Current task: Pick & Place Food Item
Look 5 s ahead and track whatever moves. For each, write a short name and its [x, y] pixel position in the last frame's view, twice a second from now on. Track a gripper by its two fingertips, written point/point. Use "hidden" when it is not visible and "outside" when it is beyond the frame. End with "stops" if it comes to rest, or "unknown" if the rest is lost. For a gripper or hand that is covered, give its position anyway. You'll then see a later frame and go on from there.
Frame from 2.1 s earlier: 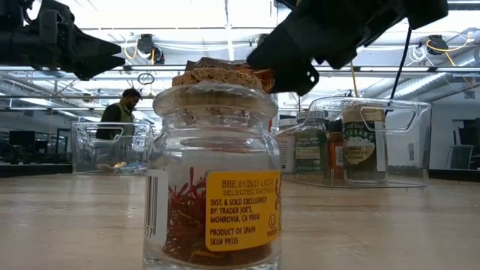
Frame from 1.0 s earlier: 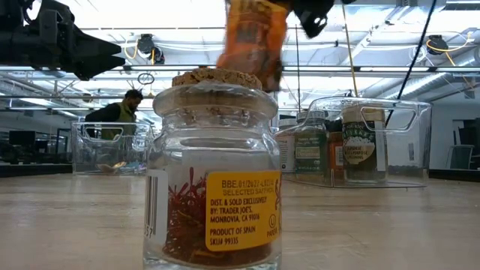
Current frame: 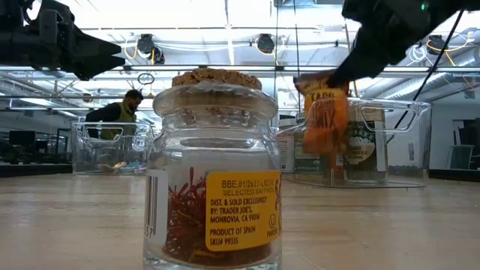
orange taco mix packet: [325, 113] [325, 124] [324, 135] [323, 144] stops
corked glass saffron jar: [214, 176] [214, 176] [214, 176] [214, 176] [214, 176] [214, 176] [214, 176] [214, 176] [211, 175] [249, 118] [286, 60]
robot's right gripper: [327, 82]/[327, 82] [323, 112]/[323, 112] [321, 113]/[321, 113] [313, 101]/[314, 105] [303, 5]/[297, 29] outside outside/[216, 28] [221, 55]/[194, 98] [209, 146]/[184, 152] [200, 121]/[182, 135] [230, 49]/[205, 82]

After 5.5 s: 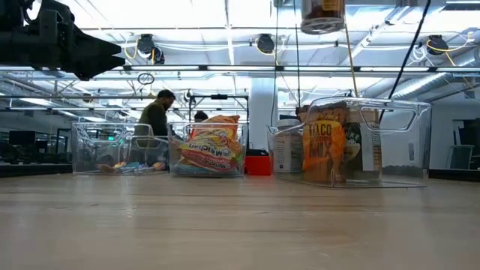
corked glass saffron jar: [323, 2] [356, 86] [358, 137] [356, 159] [355, 159] [359, 159] [376, 169] [385, 169] [389, 169] stops
seasoning jar with tan lid: [360, 145] [359, 145] [353, 145] [338, 146] stops
robot's right gripper: outside [353, 72]/[349, 79] [354, 127]/[349, 131] [356, 153]/[349, 153] [350, 146]/[344, 146] [343, 87]/[337, 95] [345, 64]/[339, 76] [359, 40]/[356, 46] [380, 43]/[380, 43] [389, 79]/[389, 79] [394, 86]/[394, 86]

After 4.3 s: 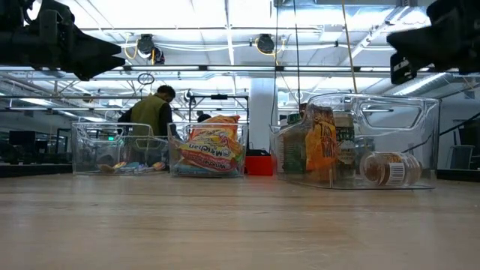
robot's right gripper: [386, 59]/[386, 59] [394, 82]/[394, 82] [394, 87]/[394, 87] stops

